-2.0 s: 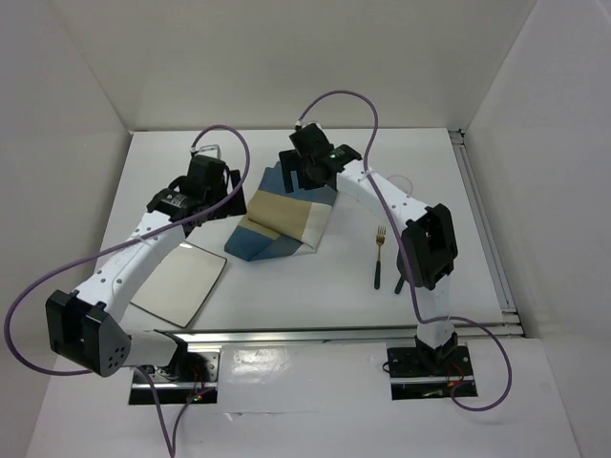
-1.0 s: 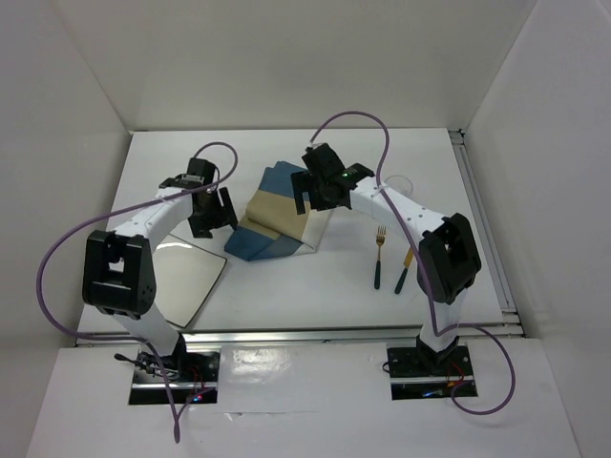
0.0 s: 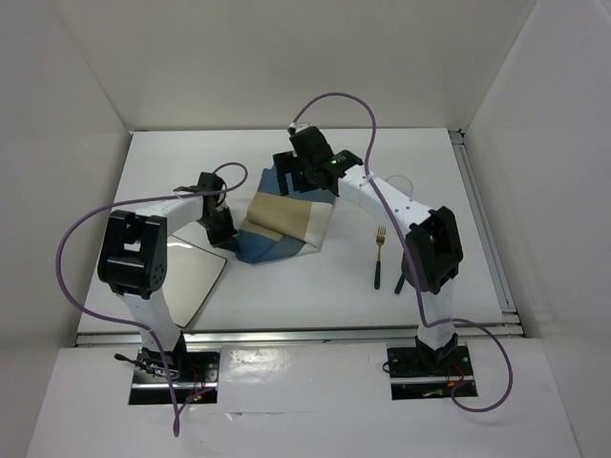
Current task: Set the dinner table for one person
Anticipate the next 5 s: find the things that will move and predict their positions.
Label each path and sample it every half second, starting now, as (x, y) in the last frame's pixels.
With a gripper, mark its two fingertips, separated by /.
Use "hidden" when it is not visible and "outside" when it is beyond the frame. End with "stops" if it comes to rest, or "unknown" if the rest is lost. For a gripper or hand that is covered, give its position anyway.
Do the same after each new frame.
blue, tan and white cloth placemat: (284, 216) (289, 211) (290, 211) (289, 208) (297, 191) (296, 221) (302, 219) (307, 219) (316, 222) stops
robot's left gripper: (237, 250)/(237, 250) (242, 240)/(242, 240) (244, 240)/(244, 240) (243, 230)/(243, 230) (229, 189)/(229, 189) (234, 236)/(234, 236) (234, 228)/(234, 228) stops
robot's right gripper: (281, 190)/(309, 183) (271, 226)/(292, 215) (272, 219)/(284, 213) (278, 209)/(278, 209) (341, 161)/(347, 161) (356, 211)/(371, 215) (324, 177)/(345, 177) (330, 203)/(354, 202) (338, 203)/(362, 201) (345, 214)/(363, 213) (349, 189)/(366, 193)

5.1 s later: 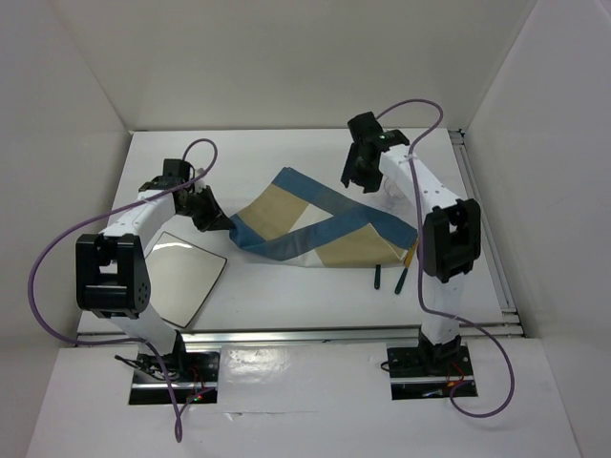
blue, tan and white cloth placemat: (320, 223) (320, 223) (320, 223) (318, 220) (304, 205) (285, 199) (281, 201) (281, 201) (280, 202) (277, 187) (283, 170)
robot's left gripper: (232, 226)/(232, 226) (232, 226)/(232, 226) (233, 227)/(233, 227) (232, 226)/(232, 226) (231, 184)/(231, 184) (221, 188)/(221, 188) (221, 203)/(221, 203) (221, 204)/(221, 204) (221, 204)/(221, 204) (219, 189)/(219, 189) (217, 188)/(218, 187)
robot's right gripper: (348, 187)/(365, 192) (346, 210)/(360, 217) (348, 216)/(356, 220) (351, 211)/(351, 211) (337, 149)/(337, 149) (327, 134)/(329, 135) (306, 185)/(324, 188) (297, 187)/(315, 189) (299, 194)/(305, 195) (303, 171)/(303, 171) (344, 149)/(349, 148)

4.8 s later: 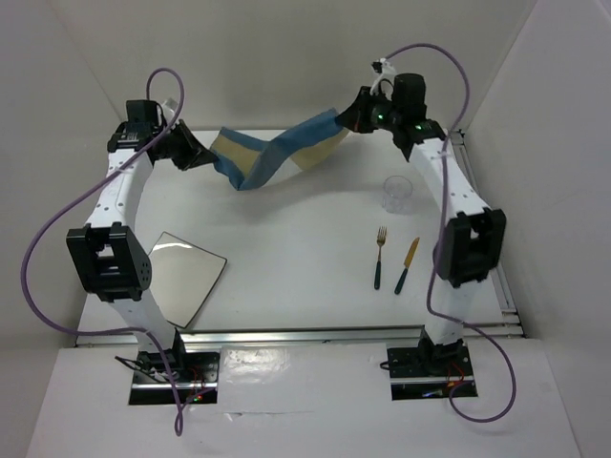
blue, tan and white cloth placemat: (277, 152) (296, 207) (296, 208) (296, 208) (289, 202) (294, 205) stops
clear drinking glass: (397, 194) hidden hidden (397, 194) (397, 194) (397, 194) (397, 194) (397, 194) (397, 194) (396, 194) (384, 146)
robot's left gripper: (216, 159)/(216, 159) (208, 228)/(227, 211) (220, 215)/(231, 207) (226, 239)/(237, 233) (220, 245)/(231, 240) (219, 240)/(229, 236) (215, 231)/(229, 225) (205, 185)/(221, 178) (205, 200)/(220, 194) stops
robot's right gripper: (336, 120)/(336, 120) (354, 213)/(377, 213) (357, 215)/(361, 216) (351, 243)/(351, 243) (342, 228)/(343, 229) (349, 235)/(350, 236) (348, 232)/(357, 234) (372, 167)/(394, 176) (397, 177)/(419, 187) (409, 192)/(412, 194) (399, 149)/(399, 149)

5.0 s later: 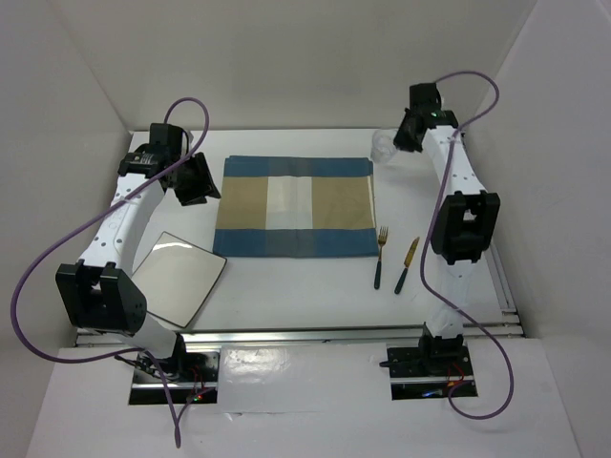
clear drinking glass: (384, 146) (359, 159) (357, 165) stops
square white plate: (173, 280) (173, 280) (173, 280) (173, 280) (173, 280) (173, 280) (173, 280) (172, 280) (170, 278) (194, 252) (242, 206)
robot's left gripper: (206, 200)/(219, 195) (207, 205)/(222, 199) (206, 212)/(221, 206) (200, 192)/(218, 185) (184, 186)/(203, 174) (184, 191)/(203, 178) (182, 193)/(201, 181) (183, 194)/(202, 182) (182, 195)/(202, 183) (180, 180)/(200, 168) (184, 183)/(204, 170)
robot's right gripper: (399, 149)/(399, 149) (373, 159)/(374, 159) (357, 162)/(381, 170) (326, 135)/(356, 142) (250, 253)/(268, 254) (225, 266)/(241, 269) (213, 261)/(226, 265) (212, 266)/(217, 267) (209, 263)/(209, 263) (228, 246)/(228, 246) (279, 198)/(280, 199)

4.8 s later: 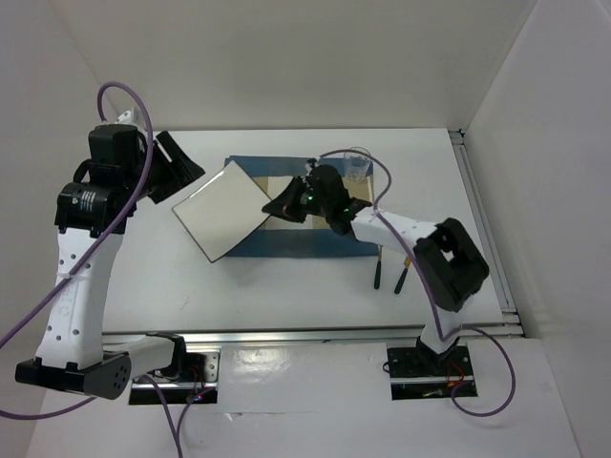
square white plate: (223, 211) (280, 195) (303, 191) (302, 196) (300, 198) (299, 199) (299, 202) stops
robot's left gripper: (182, 182)/(202, 169) (188, 187)/(208, 175) (190, 189)/(210, 177) (189, 189)/(209, 178) (189, 189)/(209, 178) (189, 189)/(209, 178) (190, 190)/(211, 179) (198, 193)/(219, 183) (298, 237)/(315, 239) (370, 268)/(386, 273) (370, 273)/(387, 278)
robot's right gripper: (263, 209)/(264, 210) (312, 199)/(313, 200) (332, 200)/(332, 201) (330, 207)/(330, 208) (327, 209)/(327, 210) (326, 211)/(326, 212) (321, 210)/(330, 229) (321, 207)/(338, 228) (397, 197)/(409, 209) (426, 153)/(442, 172) (450, 166)/(467, 190)

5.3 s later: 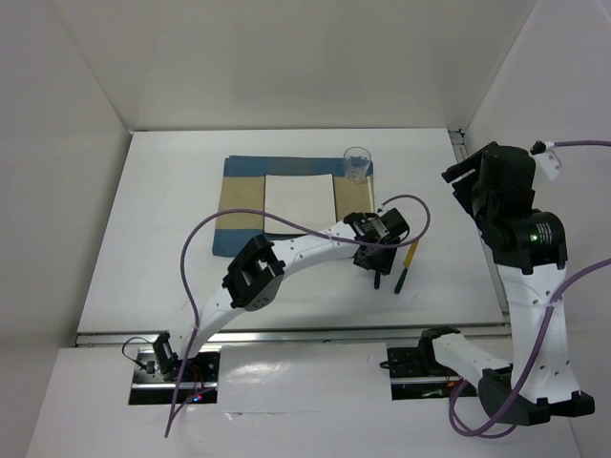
gold fork with dark handle: (379, 258) (382, 258) (384, 260) (352, 245) (292, 197) (249, 185) (240, 199) (238, 202) (238, 208) stops
robot's left gripper: (369, 269)/(384, 274) (375, 273)/(382, 275) (378, 274)/(383, 276) (366, 275)/(371, 278) (301, 218)/(307, 219) (238, 203)/(244, 202) (237, 215)/(242, 214) (235, 218)/(240, 217) (234, 223)/(239, 223) (227, 224)/(243, 224) (225, 206)/(244, 205)
robot's right gripper: (453, 168)/(471, 192) (453, 169)/(471, 193) (454, 169)/(473, 193) (455, 167)/(474, 193) (435, 172)/(455, 197) (405, 201)/(431, 223) (402, 234)/(426, 256) (397, 247)/(421, 269) (393, 257)/(417, 279) (391, 262)/(415, 282) (395, 271)/(411, 284)

